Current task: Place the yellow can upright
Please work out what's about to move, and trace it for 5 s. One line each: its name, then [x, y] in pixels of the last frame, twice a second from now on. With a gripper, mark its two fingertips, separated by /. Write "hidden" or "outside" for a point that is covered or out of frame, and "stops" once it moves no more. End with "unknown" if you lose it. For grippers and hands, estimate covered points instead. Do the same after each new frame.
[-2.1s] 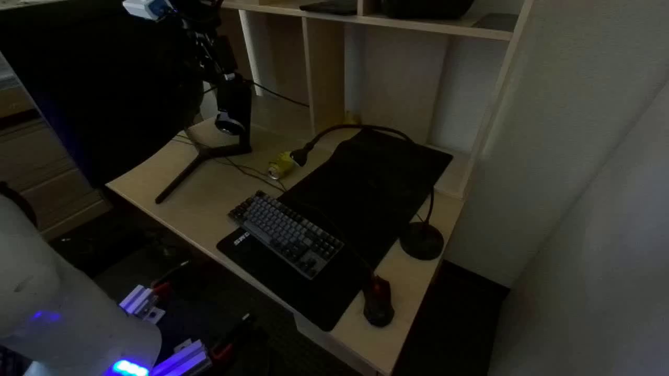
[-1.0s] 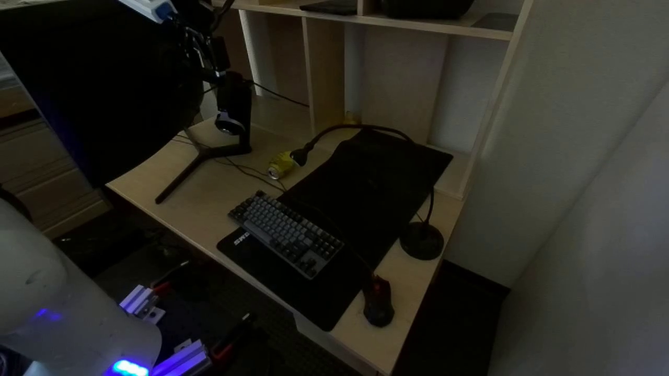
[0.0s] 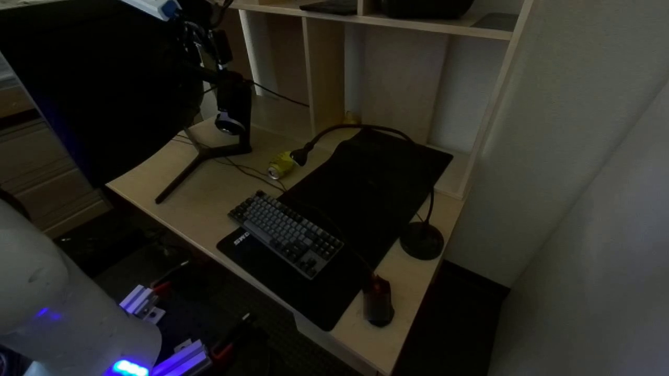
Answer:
gripper: [225, 76]/[199, 63] [240, 58]/[212, 48] [225, 67]/[197, 54] [224, 67]/[196, 53] [241, 100]/[216, 89] [243, 129]/[219, 117] [246, 122]/[222, 112] [242, 125]/[218, 114] [242, 126]/[218, 114] [249, 156]/[228, 146] [252, 165]/[233, 154]

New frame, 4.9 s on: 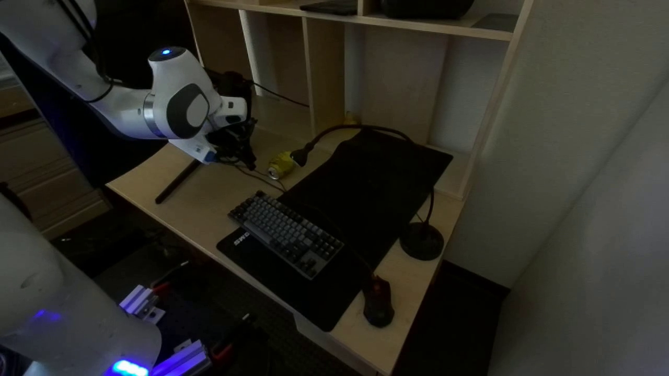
gripper: [252, 166]/[232, 155] [258, 159]/[237, 149] [257, 159]/[237, 149] [255, 165]/[234, 157] [254, 160]/[234, 151] [251, 165]/[231, 155] [253, 165]/[233, 156] [252, 167]/[232, 157] [252, 167]/[232, 157] [268, 137]/[249, 127] [275, 141]/[256, 131]

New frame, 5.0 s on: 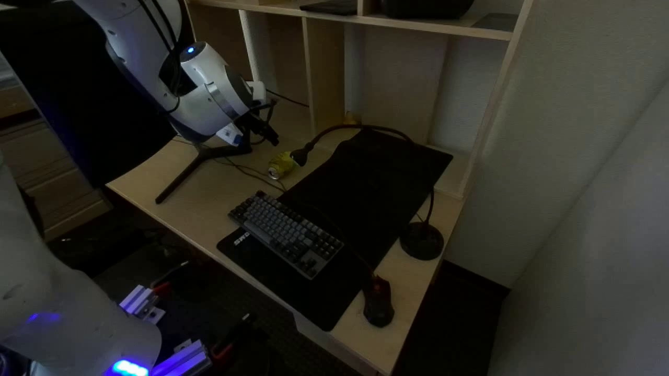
gripper: [275, 141]/[256, 131] [281, 150]/[262, 144] [284, 155]/[265, 150] [282, 155]/[263, 149] [277, 157]/[259, 150] [278, 159]/[260, 151] [294, 167]/[276, 162] [295, 168]/[277, 162] [292, 164]/[280, 160] [285, 163]/[280, 161] [280, 173]/[271, 169]

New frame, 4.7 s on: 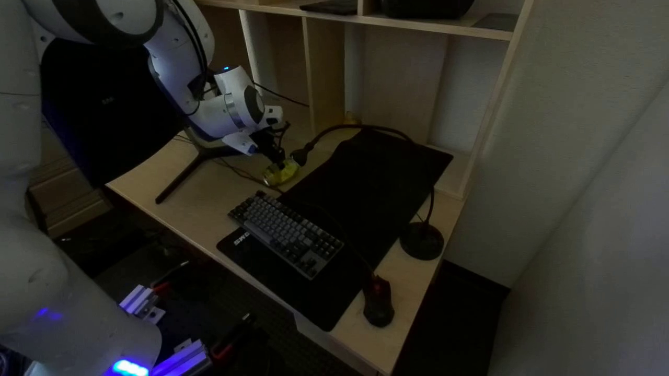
yellow can: [279, 172] [276, 174] [275, 173] [275, 173] [275, 173] [276, 173] [274, 172] [259, 169] [263, 169] [265, 168] [257, 161]
gripper: [281, 166]/[277, 164] [278, 176]/[270, 171] [287, 172]/[274, 164] [288, 172]/[276, 163] [285, 177]/[273, 167] [284, 177]/[271, 168] [283, 177]/[273, 170] [265, 175]/[256, 166] [246, 179]/[241, 165] [271, 187]/[268, 170] [260, 178]/[259, 162]

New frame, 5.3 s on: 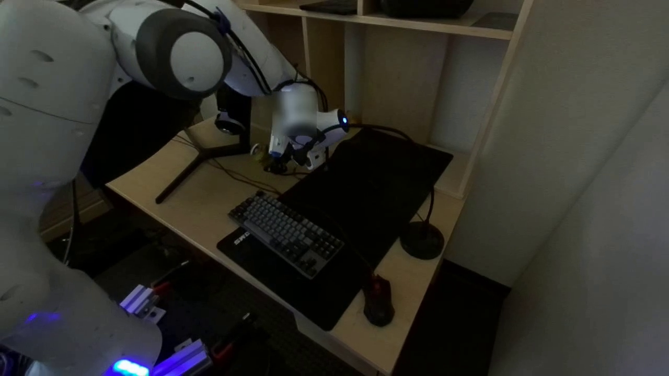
yellow can: [261, 156] [261, 153] [258, 136] [261, 129] [261, 126] [261, 126] [260, 126] [251, 99] [256, 113] [267, 131] [275, 140]
gripper: [266, 171]/[268, 156] [260, 169]/[264, 154] [253, 149]/[262, 138] [254, 144]/[264, 133] [255, 136]/[267, 126] [253, 135]/[266, 127] [252, 134]/[265, 127] [240, 107]/[253, 97] [246, 121]/[259, 112] [259, 141]/[271, 132] [265, 146]/[277, 137]

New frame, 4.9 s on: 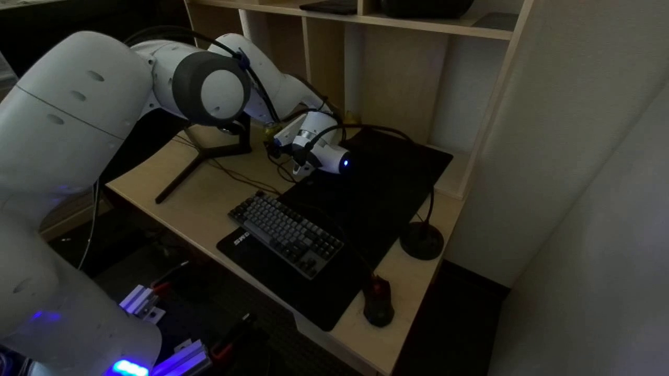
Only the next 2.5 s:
yellow can: [273, 138] [279, 144] [284, 147] stops
gripper: [265, 146]/[277, 136] [270, 152]/[283, 145] [276, 152]/[288, 144] [279, 150]/[291, 142] [279, 153]/[295, 142] unknown

